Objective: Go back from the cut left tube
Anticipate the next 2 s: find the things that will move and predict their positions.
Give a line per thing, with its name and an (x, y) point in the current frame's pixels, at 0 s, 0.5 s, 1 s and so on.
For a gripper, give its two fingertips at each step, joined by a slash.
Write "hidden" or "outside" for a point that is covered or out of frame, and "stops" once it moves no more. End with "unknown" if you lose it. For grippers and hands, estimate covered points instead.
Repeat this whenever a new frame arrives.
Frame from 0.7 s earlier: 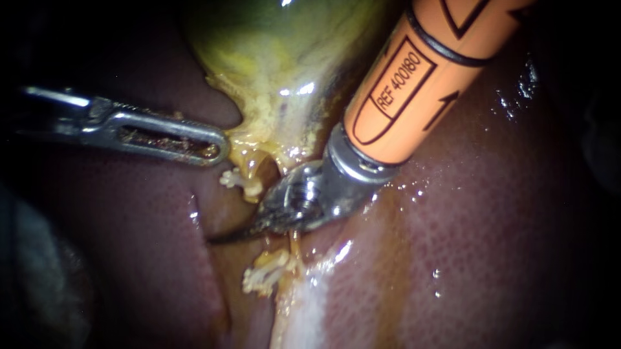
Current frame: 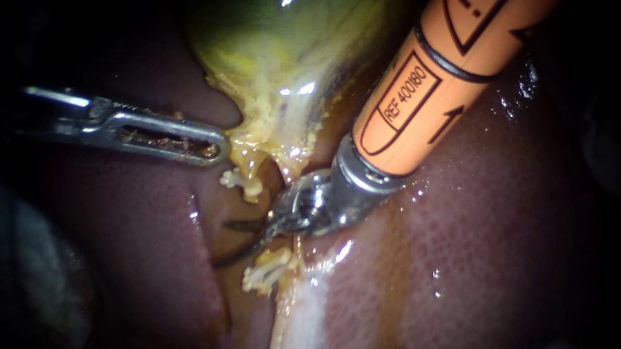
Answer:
left gripper: (229, 145)/(225, 153) (227, 143)/(223, 151) (225, 143)/(221, 151) (233, 147)/(228, 155) (245, 151)/(241, 162)
right gripper: (222, 225)/(213, 266) (267, 210)/(253, 257) (356, 184)/(358, 240) (415, 156)/(418, 214) (421, 154)/(423, 211)

